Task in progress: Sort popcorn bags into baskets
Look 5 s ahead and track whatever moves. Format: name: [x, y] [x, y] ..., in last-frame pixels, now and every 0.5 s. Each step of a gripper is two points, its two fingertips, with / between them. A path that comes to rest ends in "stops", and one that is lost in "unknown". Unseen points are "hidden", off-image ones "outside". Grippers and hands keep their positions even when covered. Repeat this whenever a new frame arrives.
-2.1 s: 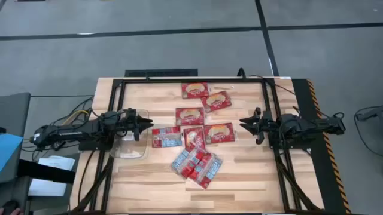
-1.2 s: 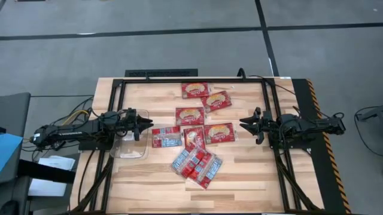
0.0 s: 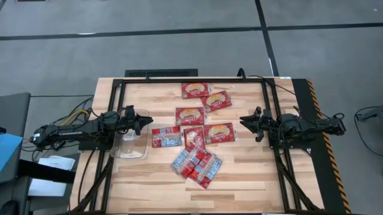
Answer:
red popcorn bag: [195, 90] [195, 90] [195, 90] [195, 90] [195, 90] [195, 90] [196, 90] [197, 91] [197, 92] [191, 96] [165, 107]
robot's left gripper: [152, 118]/[153, 120] [150, 110]/[150, 110] [141, 98]/[138, 98] [158, 80]/[162, 84] [175, 80]/[182, 80] [179, 87]/[186, 87] [181, 90]/[188, 89] [186, 90]/[192, 89] [189, 92]/[189, 92] [185, 88]/[185, 88] [150, 105]/[150, 105]
robot's right gripper: [240, 122]/[240, 118] [240, 122]/[240, 118] [240, 121]/[240, 118] [247, 103]/[248, 100] [228, 91]/[230, 90] [218, 90]/[219, 90] [213, 94]/[213, 94] [207, 98]/[208, 98] [208, 99]/[208, 98] [216, 82]/[216, 82] [223, 77]/[223, 77]

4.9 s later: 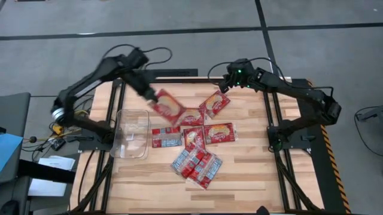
red popcorn bag: [168, 107] [157, 108] [147, 108] [136, 109] [140, 108] [143, 107] [140, 118] [138, 129] [137, 128] [131, 130] [127, 136]
robot's left gripper: [158, 100]/[158, 100] [134, 115]/[134, 115] [137, 115]/[137, 115] [130, 106]/[130, 106] [129, 105]/[129, 105] [137, 109]/[137, 109] [132, 118]/[132, 118] [131, 125]/[131, 125] [131, 121]/[131, 121] [124, 124]/[124, 124] [114, 121]/[114, 121]
robot's right gripper: [223, 76]/[223, 76] [219, 82]/[219, 82] [214, 90]/[215, 89] stops

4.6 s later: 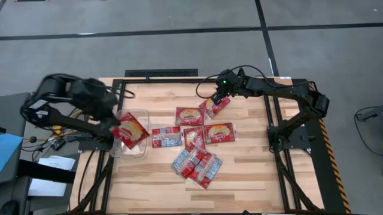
red popcorn bag: [130, 130] [126, 138] [124, 144] [128, 142] [133, 141] [136, 143] stops
red popcorn bag with blue label: [166, 137] [166, 137] [166, 137] [166, 137] [166, 137] [166, 137] [166, 137] [166, 137] [169, 134] [186, 102] [186, 103]
red popcorn bag: [190, 116] [190, 116] [190, 116] [190, 116] [190, 116] [190, 116] [190, 116] [190, 116] [191, 114] [205, 96] [206, 95]
red popcorn bag: [220, 133] [220, 133] [220, 133] [220, 133] [220, 133] [220, 133] [220, 133] [220, 133] [220, 133] [230, 135] [230, 135]
robot's left gripper: [120, 124]/[120, 124] [115, 124]/[115, 124] [118, 133]/[118, 133] [123, 136]/[123, 136] [131, 136]/[131, 136] [133, 131]/[132, 134] [145, 118]/[145, 127] [152, 89]/[155, 98] [151, 91]/[155, 98] [155, 86]/[161, 92] [171, 90]/[177, 92]
robot's right gripper: [216, 90]/[216, 89] [216, 90]/[216, 89] [216, 90]/[216, 89] [216, 90]/[216, 89] [216, 90]/[216, 89] [215, 90]/[217, 89] [202, 99]/[203, 97] [171, 129]/[171, 128] [178, 128]/[178, 128] [191, 106]/[191, 105] [203, 95]/[204, 94]

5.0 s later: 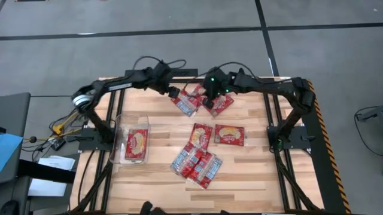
red popcorn bag with blue label: [186, 103] [186, 103] [187, 103] [187, 103] [193, 111] [187, 114] [181, 116] [160, 117] [136, 136] [133, 141] [134, 140]
robot's left gripper: [171, 90]/[177, 92] [176, 96]/[181, 99] [176, 91]/[181, 94] [178, 98]/[183, 101] [183, 105]/[184, 106] [183, 109]/[183, 109] [178, 105]/[178, 105] [163, 112]/[163, 112] [133, 129]/[133, 129] [124, 136]/[124, 136] [125, 131]/[125, 131]
robot's right gripper: [203, 95]/[204, 94] [203, 100]/[204, 100] [199, 103]/[200, 102] [198, 103]/[198, 103] [198, 113]/[198, 112] [194, 113]/[195, 112] [197, 101]/[197, 100] [202, 94]/[202, 94] stops

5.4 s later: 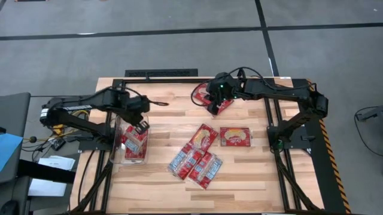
red popcorn bag with blue label: [134, 140] [134, 140] [133, 146] stops
red popcorn bag: [203, 138] [203, 138] [203, 138] [203, 138] [203, 138] [203, 138] [203, 138] [203, 138] [203, 138] [202, 134] [199, 127]
robot's left gripper: [140, 120]/[140, 120] [144, 127]/[144, 127] [145, 138]/[145, 138] [138, 149]/[138, 149] [128, 139]/[128, 139] [142, 131]/[142, 131] [169, 122]/[170, 124] [188, 140]/[191, 143] [188, 140]/[190, 143] [187, 139]/[189, 141] [188, 122]/[191, 124]
robot's right gripper: [205, 98]/[205, 97] [206, 99]/[206, 99] [206, 99]/[206, 99] [207, 98]/[207, 97] [207, 97]/[207, 97] [207, 97]/[207, 96] [210, 111]/[211, 109] [214, 133]/[215, 127] [212, 133]/[212, 132] [206, 131]/[207, 130] [206, 118]/[206, 118]

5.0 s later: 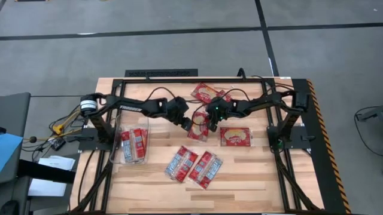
red popcorn bag: [199, 127] [198, 127] [197, 127] [191, 126] [166, 126] [141, 125] [130, 129] [134, 136] [137, 141] stops
robot's left gripper: [188, 122]/[191, 124] [189, 124]/[196, 127] [193, 125]/[200, 127] [194, 126]/[196, 127] [191, 124]/[191, 124] [145, 123]/[145, 123] [126, 128]/[127, 128] [135, 136]/[135, 136] [136, 140]/[136, 140] [129, 139]/[135, 139] [138, 137]/[138, 137]
robot's right gripper: [206, 118]/[206, 118] [208, 119]/[208, 119] [205, 127]/[205, 126] [204, 126]/[204, 125] [210, 115]/[210, 114] [212, 111]/[212, 110] stops

